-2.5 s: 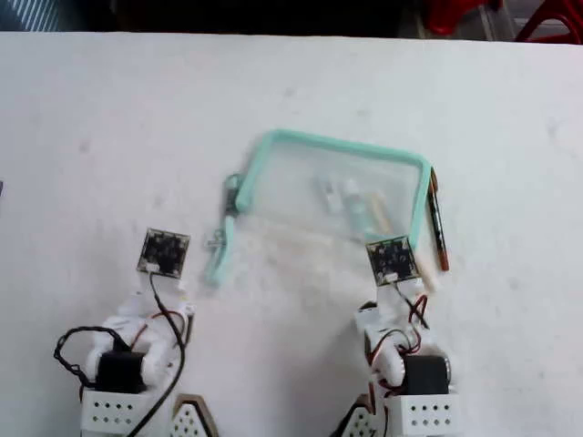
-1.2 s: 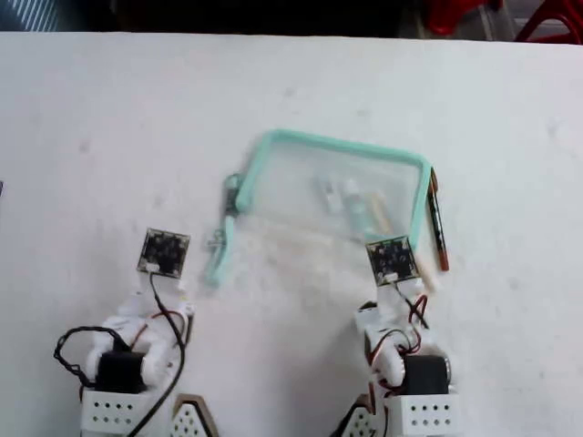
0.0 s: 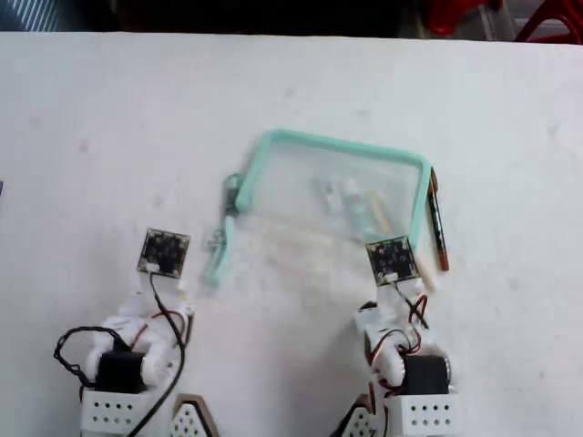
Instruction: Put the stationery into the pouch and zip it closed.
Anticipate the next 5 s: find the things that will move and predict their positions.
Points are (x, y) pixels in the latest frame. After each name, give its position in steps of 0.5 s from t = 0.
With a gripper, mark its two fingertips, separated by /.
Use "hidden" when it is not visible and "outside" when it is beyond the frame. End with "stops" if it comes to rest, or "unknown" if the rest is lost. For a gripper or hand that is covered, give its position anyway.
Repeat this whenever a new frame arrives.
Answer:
left gripper: (170, 286)/(178, 288) (169, 281)/(177, 283) (162, 254)/(170, 254) (149, 218)/(157, 218) (148, 199)/(156, 200) (156, 199)/(166, 199) (126, 212)/(139, 207) (127, 213)/(139, 207) (109, 209)/(121, 203) (87, 209)/(98, 202) (89, 209)/(100, 202)
right gripper: (376, 298)/(385, 296) (376, 298)/(385, 296) (376, 298)/(385, 296) (376, 298)/(385, 296) (376, 292)/(385, 290) (376, 265)/(386, 263) (369, 253)/(379, 254) (305, 237)/(318, 233) (230, 221)/(250, 206) (220, 214)/(245, 200) (224, 210)/(248, 197)

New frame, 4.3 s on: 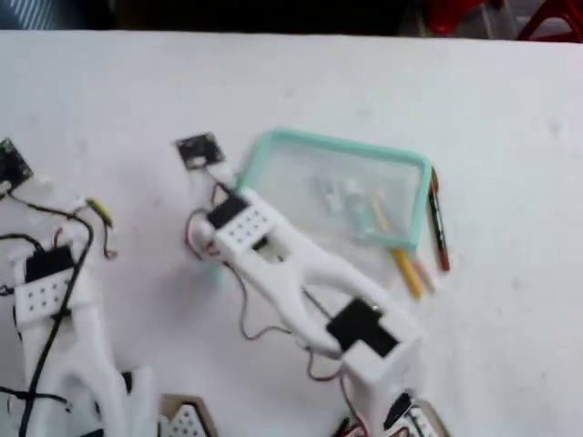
clear pouch with mint zipper: (336, 188) (337, 188) (339, 188) (340, 189) (342, 189) (339, 190) (336, 190) (324, 189) (309, 181) (266, 159) (237, 147)
left gripper: (87, 209)/(97, 202) (88, 209)/(99, 202) (90, 209)/(101, 201) (90, 208)/(101, 201) (90, 208)/(101, 201) (90, 208)/(101, 201) (90, 208)/(101, 201) (90, 208)/(101, 201) (100, 207)/(112, 201) (115, 204)/(130, 199) (114, 197)/(138, 194)
right gripper: (219, 216)/(243, 201) (223, 212)/(247, 198) (227, 207)/(251, 195) (231, 206)/(251, 196) (235, 205)/(250, 196) (237, 202)/(248, 195) (237, 199)/(245, 194) (231, 183)/(239, 177) (220, 152)/(229, 146) (207, 97)/(218, 90) (218, 62)/(230, 55)

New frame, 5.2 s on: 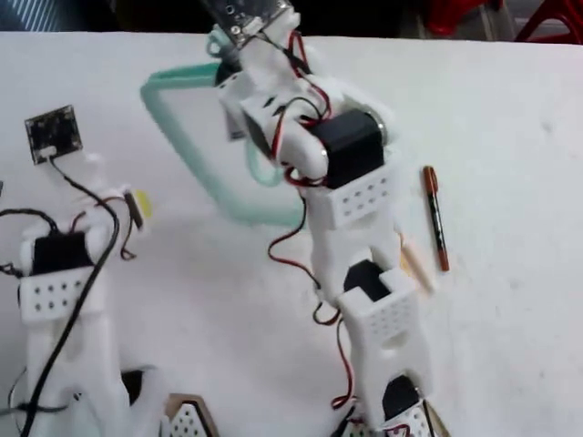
clear pouch with mint zipper: (233, 146) (269, 135) (277, 167) (260, 187) (249, 216) (249, 228) (258, 228) (260, 228) (255, 221) (257, 203) (252, 182)
left gripper: (111, 193)/(139, 190) (108, 166)/(143, 159) (157, 145)/(193, 143) (192, 137)/(227, 139) (201, 128)/(238, 135) (193, 158)/(240, 170) (175, 213)/(237, 231) (205, 213)/(264, 235) (215, 202)/(260, 225) (223, 186)/(251, 208) (229, 181)/(245, 189)
right gripper: (229, 54)/(240, 46) (264, 54)/(278, 46) (273, 92)/(288, 84) (253, 129)/(267, 120) (245, 162)/(258, 153) (243, 169)/(255, 160) (245, 159)/(257, 150) (245, 156)/(258, 147) (241, 164)/(254, 155) (251, 156)/(264, 147) (249, 171)/(261, 162)

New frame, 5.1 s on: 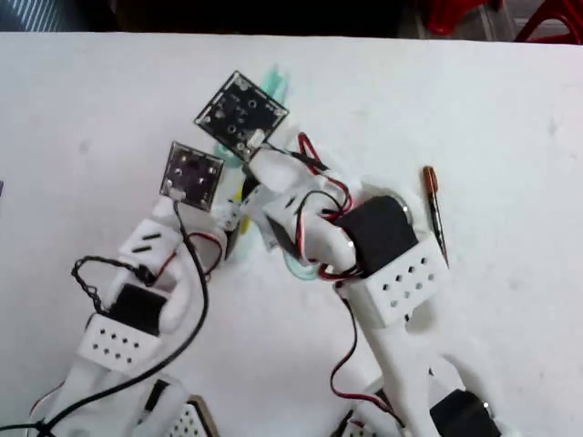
clear pouch with mint zipper: (251, 178) (246, 180) (242, 180) (242, 182) (242, 186) (234, 190) stops
left gripper: (230, 180)/(244, 186) (231, 207)/(249, 215) (216, 187)/(243, 198) (206, 176)/(236, 184) (203, 181)/(229, 183) (199, 190)/(224, 192) (199, 190)/(222, 193) (199, 190)/(222, 193) (199, 190)/(224, 193) (198, 194)/(236, 198) (195, 205)/(259, 208)
right gripper: (248, 176)/(260, 167) (246, 198)/(257, 189) (249, 200)/(260, 190) (252, 173)/(264, 164) (252, 134)/(265, 125) (248, 117)/(261, 109) (257, 90)/(270, 82) (263, 82)/(275, 74) (269, 73)/(281, 66) (276, 67)/(288, 61) (261, 100)/(274, 92)

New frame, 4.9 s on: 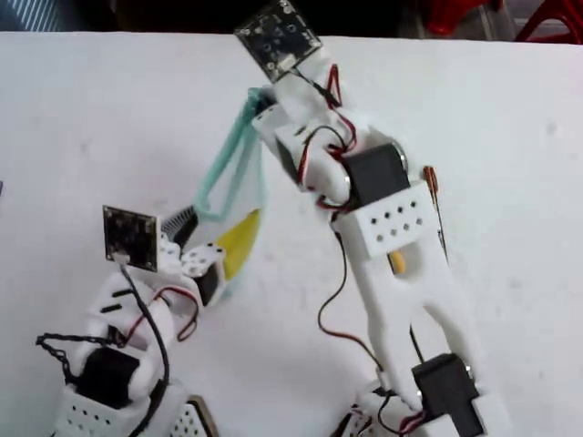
black marker with red cap: (437, 218) hidden (437, 218) (437, 218) (437, 218) (437, 218) (438, 218) (440, 218) (452, 200) (445, 157) (369, 180)
left gripper: (196, 206)/(260, 209) (194, 204)/(256, 203) (191, 206)/(253, 201) stops
right gripper: (261, 96)/(273, 89) (265, 113)/(278, 105) (276, 142)/(301, 126) (289, 171)/(356, 130) (347, 186)/(396, 162) (405, 201)/(435, 193) (430, 207)/(449, 205) (433, 205)/(445, 204) (443, 180)/(453, 178) (437, 119)/(450, 117) (343, 148)/(360, 140)

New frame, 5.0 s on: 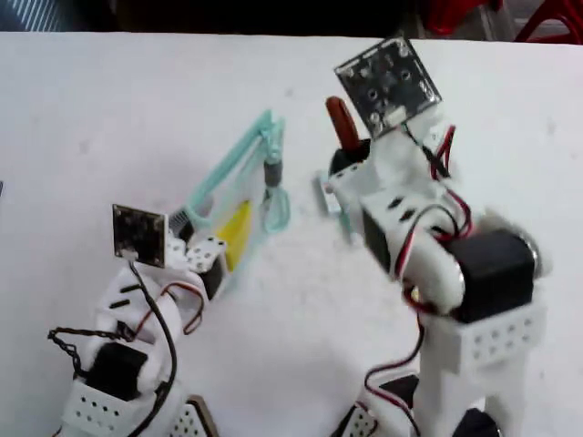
black marker with red cap: (369, 180) (355, 216) (319, 184) (223, 150) (196, 150) (228, 157) hidden (242, 202) stops
right gripper: (343, 148)/(360, 140) (322, 188)/(343, 178) (284, 145)/(309, 132) (184, 118)/(207, 102) (158, 124)/(178, 107) (196, 134)/(216, 119) (237, 129)/(279, 96) (371, 135)/(426, 123) (395, 187)/(437, 182) (404, 206)/(437, 204) (404, 207)/(432, 203)

